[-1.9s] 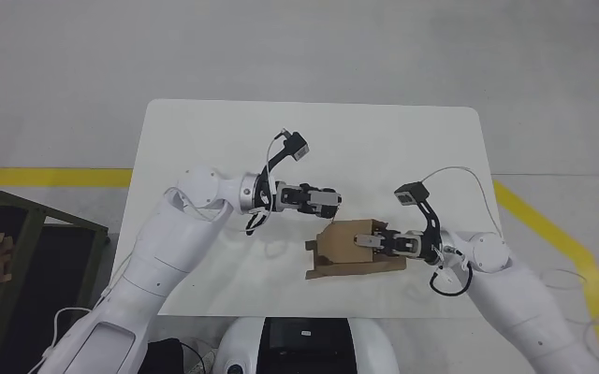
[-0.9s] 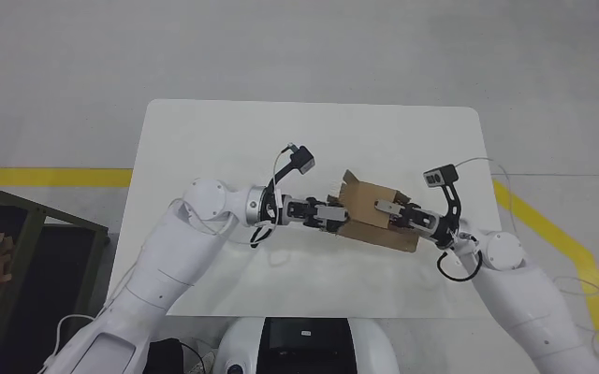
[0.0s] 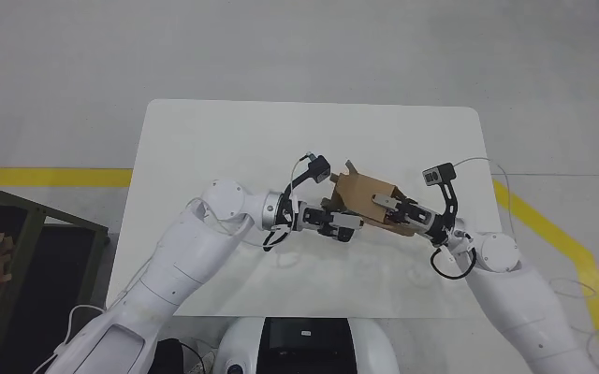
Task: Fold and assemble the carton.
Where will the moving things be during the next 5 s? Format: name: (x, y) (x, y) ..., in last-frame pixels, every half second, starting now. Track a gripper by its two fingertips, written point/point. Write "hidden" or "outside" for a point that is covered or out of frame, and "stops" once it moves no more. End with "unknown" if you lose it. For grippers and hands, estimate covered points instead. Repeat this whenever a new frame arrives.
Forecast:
brown cardboard carton: (371, 202) (373, 205) (375, 208) (378, 214) (380, 219) (380, 219) (380, 219) (380, 219) (378, 222) (376, 226) (373, 226)
robot's left gripper: (354, 229)/(361, 223) (354, 225)/(362, 219) (350, 221)/(354, 214) (319, 199)/(309, 197) (314, 187)/(308, 189) (286, 163)/(288, 200) (287, 163)/(299, 212) (287, 173)/(302, 220) (291, 184)/(301, 239) (306, 190)/(307, 250) (319, 203)/(314, 264)
robot's right gripper: (372, 197)/(372, 197) (369, 199)/(369, 199) (373, 197)/(373, 197) (380, 212)/(380, 212) (380, 211)/(380, 211) (380, 211)/(380, 211) (380, 211)/(380, 211) (380, 211)/(380, 211) (380, 211)/(380, 211) (377, 219)/(377, 219) (374, 218)/(374, 218)

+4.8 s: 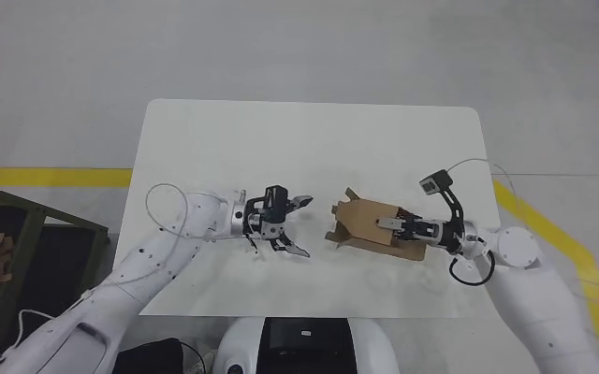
robot's left gripper: (312, 197)/(308, 258) (331, 214)/(323, 274) (339, 217)/(328, 279) (343, 216)/(332, 279) (344, 213)/(333, 276) (346, 219)/(338, 270) (344, 227)/(340, 259) (341, 226)/(338, 251) (345, 228)/(344, 240) (350, 234)/(349, 242) (350, 230)/(349, 246)
robot's right gripper: (376, 221)/(376, 221) (373, 215)/(373, 215) (367, 217)/(367, 217) (365, 223)/(365, 223) (364, 226)/(364, 226) (364, 226)/(364, 227) (366, 228)/(366, 228) stops

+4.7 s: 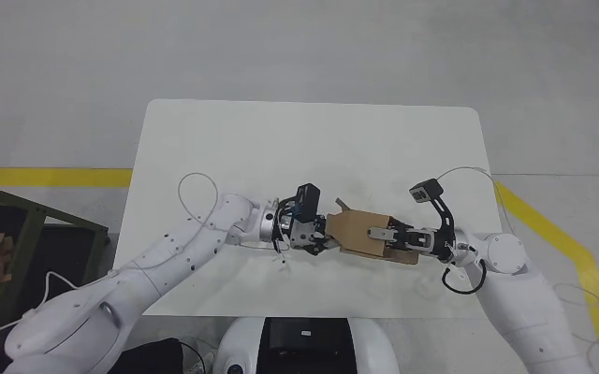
robot's left gripper: (351, 236)/(350, 245) (343, 218)/(343, 236) (322, 192)/(324, 204) (333, 202)/(334, 207) (342, 224)/(342, 225) (348, 234)/(348, 235) (335, 209)/(336, 226) (314, 177)/(319, 239) (313, 170)/(330, 228) (311, 174)/(327, 229) (315, 181)/(329, 236)
robot's right gripper: (367, 232)/(367, 232) (369, 231)/(369, 231) (364, 239)/(364, 239) (356, 249)/(356, 249) (364, 238)/(364, 238) (363, 238)/(363, 238) (369, 233)/(369, 233) (368, 229)/(368, 229) (364, 233)/(364, 233) (368, 236)/(368, 236) (370, 237)/(369, 237)

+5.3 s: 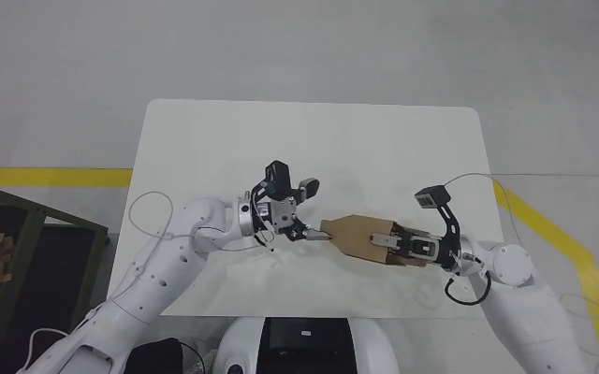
brown cardboard carton: (369, 239) (368, 238) (365, 239) (361, 241) (364, 237) (367, 240) (361, 247) (358, 249) (362, 243) (365, 238) (369, 243)
robot's left gripper: (318, 183)/(330, 240) (321, 184)/(332, 241) (322, 190)/(330, 250) (327, 188)/(336, 246) (334, 192)/(342, 251) (303, 173)/(316, 227) (312, 176)/(325, 231) (323, 181)/(335, 237) (305, 172)/(319, 227) (312, 180)/(324, 241) (315, 182)/(326, 239)
robot's right gripper: (370, 238)/(370, 238) (371, 237)/(370, 236) (372, 233)/(372, 232) (361, 241)/(361, 241) (366, 236)/(365, 236) (372, 236)/(372, 236) (359, 248)/(359, 248) (359, 249)/(359, 249) (365, 239)/(365, 239) (363, 234)/(363, 234) (365, 242)/(365, 242)

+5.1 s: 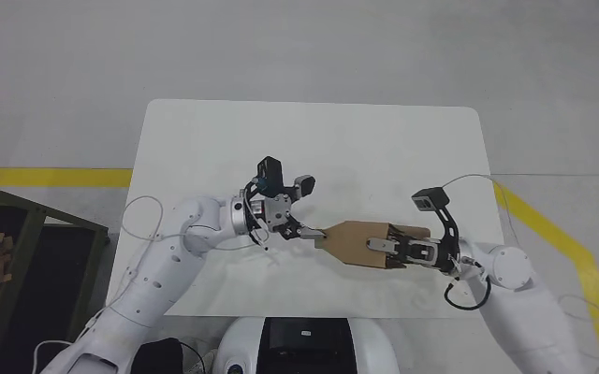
brown cardboard carton: (370, 244) (368, 240) (367, 236) (364, 237) (361, 238) (362, 238) (362, 240) (362, 247) (364, 253) stops
robot's left gripper: (314, 180)/(325, 238) (319, 188)/(328, 246) (324, 190)/(333, 248) (321, 186)/(330, 243) (314, 179)/(326, 234) (310, 179)/(322, 236) (297, 170)/(315, 223) (308, 178)/(324, 230) (316, 184)/(330, 238) (325, 190)/(336, 247) (329, 191)/(340, 248)
robot's right gripper: (366, 242)/(366, 242) (373, 240)/(373, 240) (376, 233)/(375, 233) (362, 234)/(362, 234) (361, 237)/(361, 237) (360, 234)/(359, 234) (358, 240)/(358, 240) (358, 248)/(358, 248) (357, 255)/(357, 254) (356, 258)/(356, 258) (355, 259)/(355, 259)

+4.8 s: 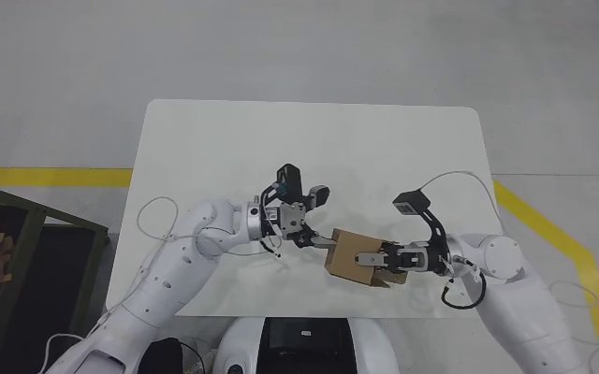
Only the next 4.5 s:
brown cardboard carton: (363, 258) (363, 258) (365, 253) (354, 246) (340, 239) (336, 237) (338, 241) (340, 240) (342, 237) (341, 233)
robot's left gripper: (328, 191)/(339, 248) (332, 192)/(341, 249) (313, 181)/(327, 235) (292, 204)/(303, 260) (276, 207)/(288, 262) (277, 205)/(290, 260) (291, 226)/(299, 284) (310, 216)/(313, 274) (309, 203)/(317, 258) (306, 199)/(308, 256)
robot's right gripper: (355, 259)/(355, 259) (355, 260)/(355, 260) (355, 256)/(355, 255) (330, 243)/(330, 243) (319, 234)/(321, 234) (352, 244)/(341, 243) (391, 256)/(366, 244) (412, 269)/(381, 252) (411, 263)/(384, 250) (402, 265)/(377, 254)

